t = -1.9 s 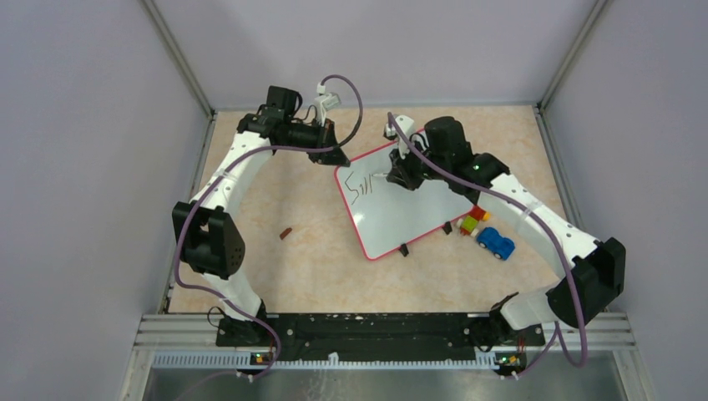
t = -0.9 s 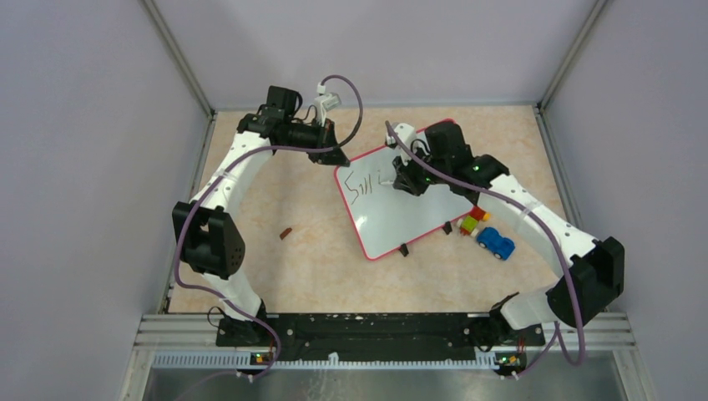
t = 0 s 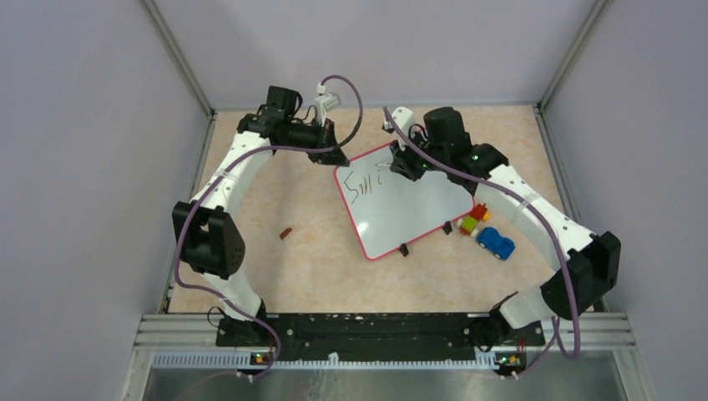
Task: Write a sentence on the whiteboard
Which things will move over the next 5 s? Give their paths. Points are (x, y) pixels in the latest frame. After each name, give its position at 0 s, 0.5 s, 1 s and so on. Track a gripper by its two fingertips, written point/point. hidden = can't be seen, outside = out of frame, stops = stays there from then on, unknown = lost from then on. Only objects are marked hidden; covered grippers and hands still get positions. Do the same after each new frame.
white marker pen: (391, 166) (394, 166) (397, 171) (401, 179) (406, 178) (413, 172) (411, 165) (407, 180) (413, 181) (420, 176) (416, 181)
robot's right gripper: (392, 166)/(394, 164) (396, 165)/(397, 163) (399, 162)/(401, 160) (404, 183)/(405, 181) (407, 178)/(408, 176) (415, 172)/(416, 170) (411, 164)/(413, 162) (408, 180)/(409, 178) (416, 179)/(417, 177) (422, 176)/(424, 174) (418, 181)/(419, 179)

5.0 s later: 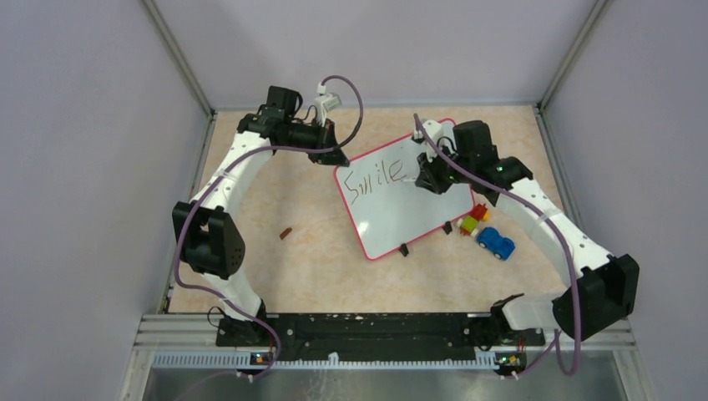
white marker pen: (416, 182) (427, 171) (421, 177) (401, 207) (389, 224) (386, 221) (384, 220) (380, 221) (383, 224) stops
robot's right gripper: (417, 181)/(419, 179) (428, 169)/(430, 168) (425, 174)/(427, 172) (399, 214)/(400, 211) (389, 224)/(390, 222) (387, 220)/(388, 218) (386, 219)/(387, 217) (381, 221)/(382, 219) (383, 223)/(384, 221) stops

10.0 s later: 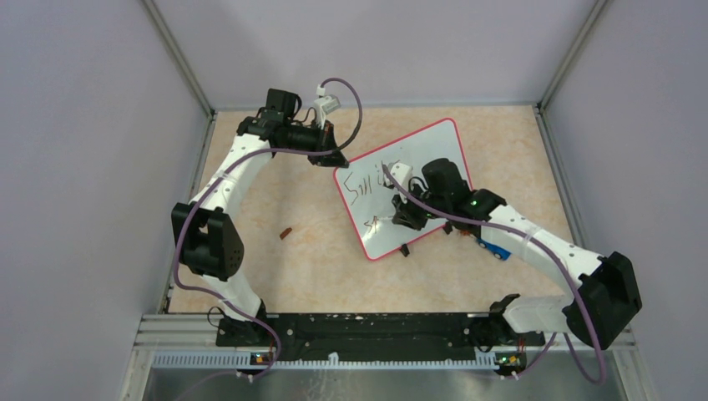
robot's right gripper: (394, 218)/(395, 216) (394, 216)/(395, 214) (397, 222)/(398, 220) (397, 223)/(398, 221) (399, 220)/(400, 218) (401, 217)/(402, 215) (404, 214)/(406, 212) (400, 211)/(401, 209) (401, 221)/(402, 219) (407, 217)/(408, 215) (407, 210)/(409, 209)

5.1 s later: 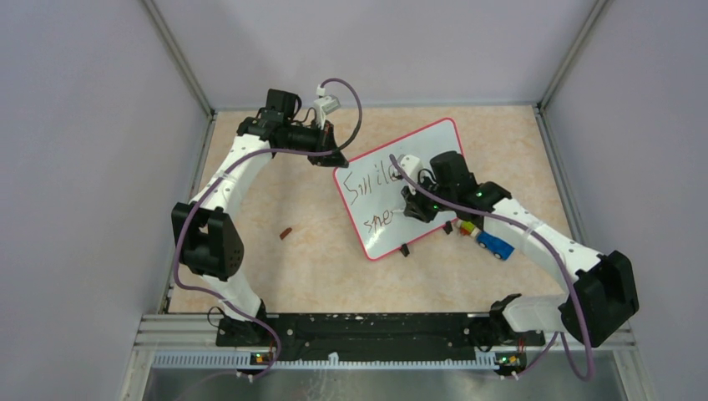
white marker pen: (404, 212) (404, 217) (406, 217) (407, 215) (409, 216) (412, 207) (412, 208) (410, 209) (411, 214) (414, 202) (413, 199)
robot's right gripper: (406, 210)/(408, 208) (407, 217)/(408, 216) (409, 215)/(411, 213) (409, 212)/(410, 210) (411, 215)/(412, 213) (414, 207)/(416, 205) (415, 207)/(416, 205) (412, 208)/(413, 206) (413, 215)/(414, 214) (416, 198)/(417, 196) (415, 199)/(417, 197)

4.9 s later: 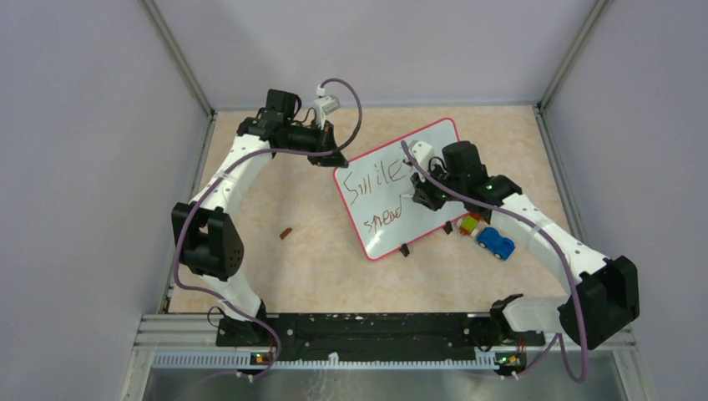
white marker pen: (413, 197) (416, 214) (419, 215) (429, 205) (426, 202) (429, 199) (429, 208) (423, 208) (426, 196) (432, 195) (434, 199)
robot's right gripper: (416, 196)/(417, 195) (418, 212)/(420, 210) (422, 215)/(423, 213) (432, 204)/(433, 203) (428, 201)/(430, 200) (431, 196)/(433, 194) (434, 211)/(435, 209) (423, 204)/(424, 202) (427, 195)/(428, 193) (433, 195)/(434, 193) (437, 198)/(438, 197)

